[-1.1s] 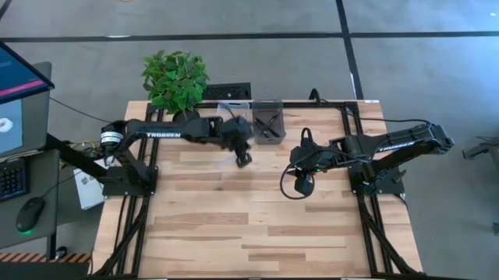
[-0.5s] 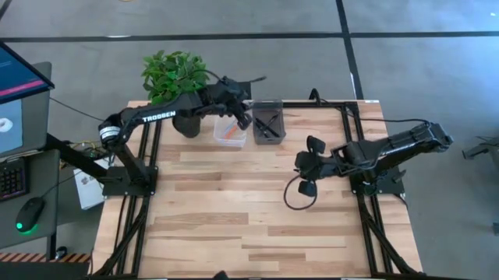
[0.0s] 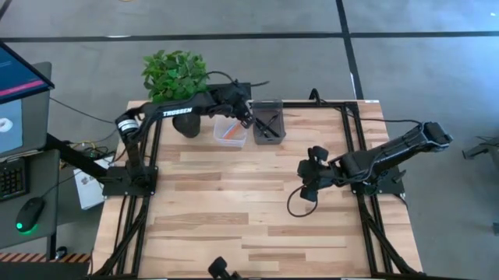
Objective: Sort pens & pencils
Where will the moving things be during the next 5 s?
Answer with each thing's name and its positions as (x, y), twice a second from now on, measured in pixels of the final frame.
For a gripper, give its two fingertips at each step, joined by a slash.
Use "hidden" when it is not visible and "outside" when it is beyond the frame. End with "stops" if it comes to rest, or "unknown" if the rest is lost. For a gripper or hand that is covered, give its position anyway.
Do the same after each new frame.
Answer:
robot's left gripper: (246, 110)/(246, 110) (238, 112)/(238, 112) (237, 116)/(238, 117) (247, 109)/(248, 112) (208, 133)/(209, 136) (193, 152)/(194, 155) (191, 158)/(191, 161) (194, 165)/(194, 168) stops
robot's right gripper: (298, 175)/(299, 169) (297, 175)/(298, 169) (296, 175)/(298, 169) (296, 160)/(298, 154) (309, 148)/(311, 142) (319, 149)/(321, 143) (319, 151)/(321, 145) (315, 154)/(317, 149) stops

